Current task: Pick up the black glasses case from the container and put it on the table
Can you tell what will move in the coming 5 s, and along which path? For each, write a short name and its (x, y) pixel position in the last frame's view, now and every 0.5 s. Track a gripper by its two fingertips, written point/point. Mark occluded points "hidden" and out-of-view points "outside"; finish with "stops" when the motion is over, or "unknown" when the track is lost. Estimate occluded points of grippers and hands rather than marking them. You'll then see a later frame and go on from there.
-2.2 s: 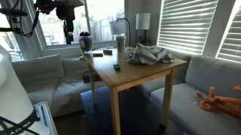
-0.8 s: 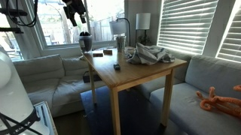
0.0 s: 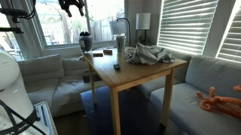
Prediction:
gripper: (83, 16)/(72, 17) (82, 17)/(71, 18) (80, 25)/(69, 24) (80, 29)/(69, 28) (82, 31)/(71, 30) (86, 31)/(75, 30) (88, 33)/(78, 33) (88, 34)/(79, 34) (87, 34)/(79, 34) (85, 34)/(77, 34) (83, 33)/(74, 32)

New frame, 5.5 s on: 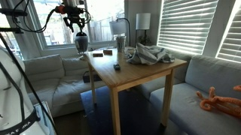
black glasses case: (82, 42) (82, 42) (84, 42) (89, 41) (91, 37) (91, 29) (93, 18) (96, 7) (106, 15) (115, 31) (119, 46)
translucent plastic container: (82, 45) (82, 45) (84, 44) (89, 44) (91, 45) stops
gripper: (82, 33)/(74, 32) (83, 34)/(76, 34) (85, 36)/(79, 36) (84, 38)/(83, 37) (85, 34)/(84, 34) (85, 25)/(84, 25) (86, 13)/(85, 13) (90, 3)/(89, 3) (99, 11)/(98, 12) (108, 28)/(107, 29) (110, 43)/(108, 43)

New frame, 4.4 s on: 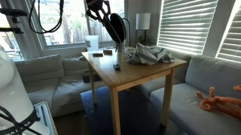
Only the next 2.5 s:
black glasses case: (115, 28) (118, 44) (120, 51) (123, 55) (126, 58) (126, 60)
gripper: (107, 25)/(106, 26) (109, 40)/(108, 41) (111, 48)/(109, 49) (115, 52)/(113, 52) (117, 55)/(115, 56) (122, 43)/(112, 48)

